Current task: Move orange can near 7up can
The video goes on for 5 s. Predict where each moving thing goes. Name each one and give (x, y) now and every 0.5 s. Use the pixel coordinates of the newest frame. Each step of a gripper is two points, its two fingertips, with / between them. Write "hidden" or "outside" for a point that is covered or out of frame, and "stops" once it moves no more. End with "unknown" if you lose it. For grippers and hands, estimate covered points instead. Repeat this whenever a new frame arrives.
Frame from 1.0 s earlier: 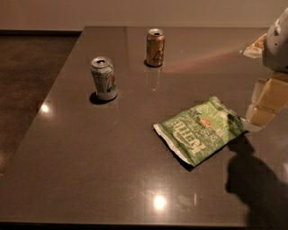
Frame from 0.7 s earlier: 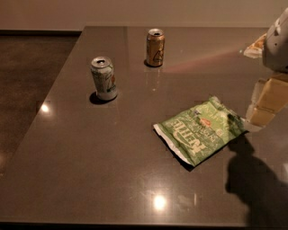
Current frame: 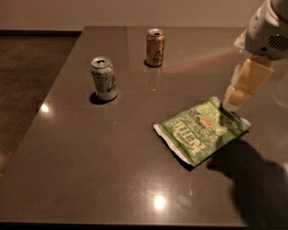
robot gripper: (229, 107)/(236, 44) (211, 92)/(226, 39) (196, 81)/(219, 36) (184, 70)/(208, 32) (173, 57)/(198, 26) (160, 52)/(187, 24) (152, 49)/(177, 24) (145, 48)/(172, 24) (143, 47)/(165, 26) (148, 45)/(160, 31) (148, 45)/(158, 33)

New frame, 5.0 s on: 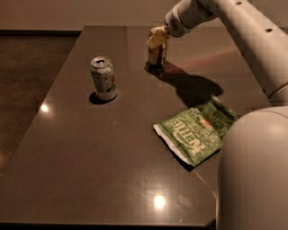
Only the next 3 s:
orange can: (158, 47) (154, 48) (148, 53) (140, 60) (130, 69) (126, 78) (126, 84)
robot gripper: (148, 45)/(158, 33) (146, 47)/(155, 34) (140, 53)/(149, 37) (132, 62)/(141, 45) (123, 73)/(132, 53) (119, 82)/(128, 61) (119, 88)/(127, 67)

